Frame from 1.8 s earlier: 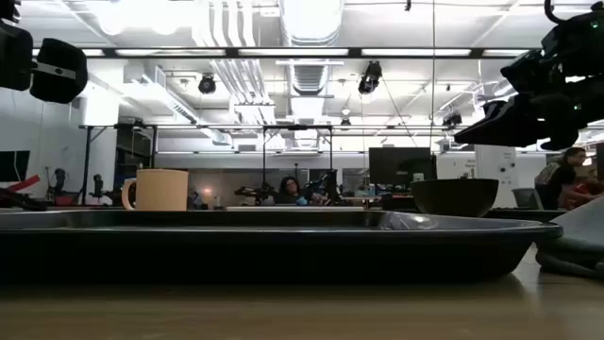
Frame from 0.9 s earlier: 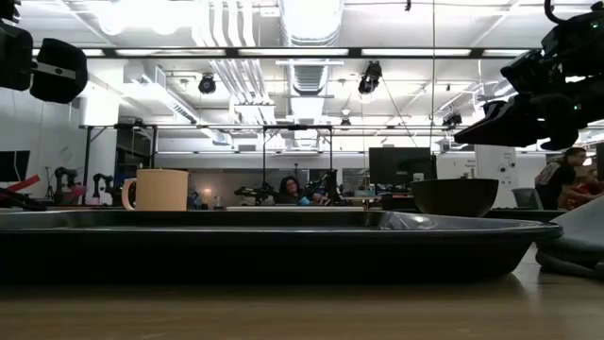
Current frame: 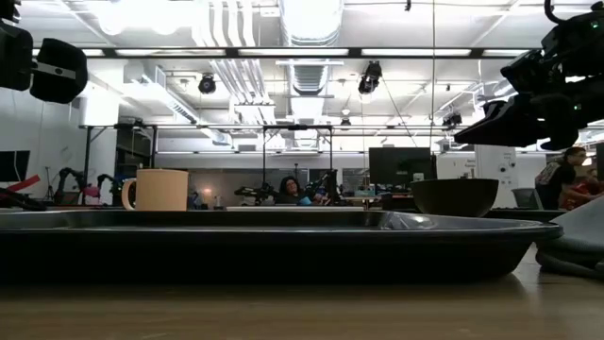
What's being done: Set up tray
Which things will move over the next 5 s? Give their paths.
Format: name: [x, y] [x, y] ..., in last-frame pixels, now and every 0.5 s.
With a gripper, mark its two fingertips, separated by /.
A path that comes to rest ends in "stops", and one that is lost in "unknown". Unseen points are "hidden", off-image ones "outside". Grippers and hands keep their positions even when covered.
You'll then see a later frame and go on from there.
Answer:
robot's left gripper: outside outside outside outside outside outside [63, 25]/[36, 14] [134, 44]/[135, 37] [133, 32]/[135, 25] [125, 38]/[131, 32] [120, 46]/[133, 36]

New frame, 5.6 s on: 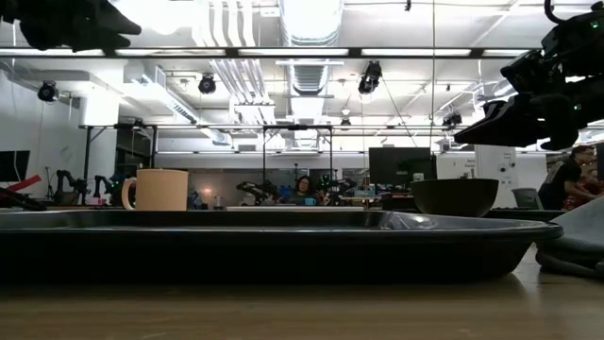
beige mug: [160, 195] [160, 195] [160, 195] [160, 195] [160, 195] [160, 195] [159, 195] [157, 193] [166, 178] [160, 172] [136, 177]
robot's left gripper: [125, 41]/[137, 33] [125, 51]/[134, 41] [173, 105]/[181, 95] [180, 154]/[187, 144] [170, 161]/[179, 153] [169, 170]/[177, 168] [170, 175]/[176, 173] [167, 177]/[167, 177] [178, 153]/[178, 153] [173, 140]/[173, 140] [147, 141]/[147, 141]

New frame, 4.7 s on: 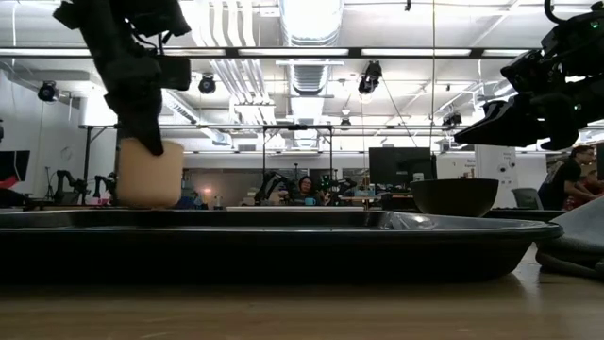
beige mug: [150, 174] [126, 178] [109, 188] stops
robot's left gripper: [159, 143]/[159, 143] [136, 145]/[136, 145] [120, 157]/[120, 157] [118, 158]/[118, 158] [115, 163]/[114, 162] [118, 153]/[116, 152] [138, 126]/[138, 123] [145, 124]/[144, 121] [189, 81]/[184, 77] [181, 75]/[177, 71] [159, 53]/[154, 48]

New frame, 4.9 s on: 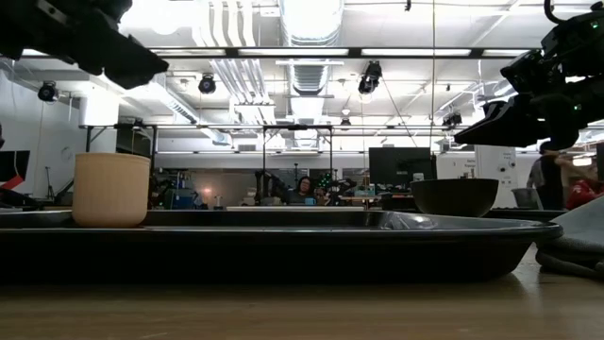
white plate: [294, 215] [294, 215] [294, 215] [294, 215] [294, 215] [294, 215] [294, 215] [294, 215] [295, 215] [297, 215] [327, 203]
robot's left gripper: [162, 57]/[157, 52] [154, 39]/[148, 34] [138, 27]/[133, 22] [139, 34]/[134, 31] [140, 34]/[135, 30] [141, 44]/[137, 40] [142, 48]/[137, 45] stops
robot's right gripper: [456, 142]/[454, 142] [456, 142]/[454, 142] [455, 139]/[452, 138] [447, 110]/[445, 111] [438, 111]/[436, 110] [412, 144]/[407, 139] [360, 172]/[355, 166] [357, 198]/[349, 193] [352, 219]/[346, 213] [347, 225]/[345, 223] [342, 209]/[342, 209]

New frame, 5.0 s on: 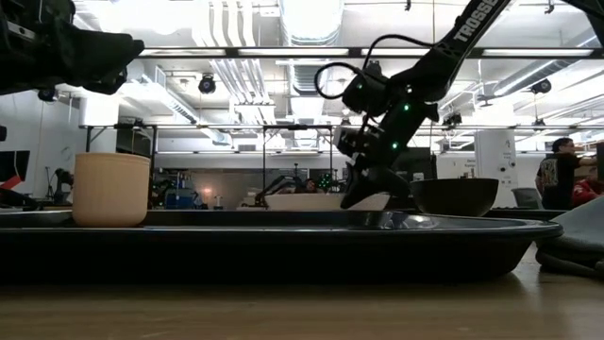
white plate: [327, 203] [315, 175] [292, 153] [267, 146] [224, 140] [152, 149] [94, 173] [74, 186] [68, 164] [62, 177] [57, 215]
robot's left gripper: [143, 50]/[138, 47] [143, 51]/[138, 48] [144, 55]/[139, 51] [144, 54]/[139, 51] [145, 58]/[140, 54] [148, 67]/[143, 64] [151, 81]/[146, 79] [153, 97]/[148, 95] [153, 106]/[148, 105] stops
robot's right gripper: [342, 209]/[342, 209] [337, 175]/[337, 175] [339, 162]/[339, 162] [346, 149]/[346, 149] [345, 134]/[345, 134] [292, 151]/[292, 151] [228, 185]/[228, 185] [207, 198]/[207, 197] [194, 186]/[194, 186] [184, 202]/[184, 202] [180, 228]/[180, 228]

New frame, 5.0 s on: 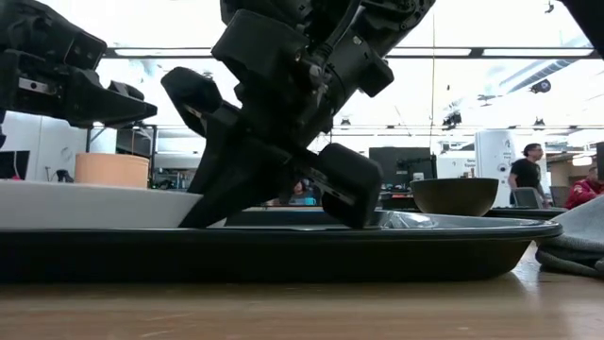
white plate: [57, 215] [62, 222] [67, 229] stops
black tray: [269, 245] [268, 245] [266, 245] [262, 245] [256, 245] stops
robot's right gripper: [180, 228]/[180, 228] [184, 232]/[175, 225] [198, 206]/[181, 194] [205, 207]/[191, 196] [264, 179]/[251, 173] [331, 188]/[323, 187] [365, 191]/[359, 192] [423, 154]/[417, 154] [458, 151]/[455, 148] [461, 162]/[457, 159] [455, 173]/[453, 171]

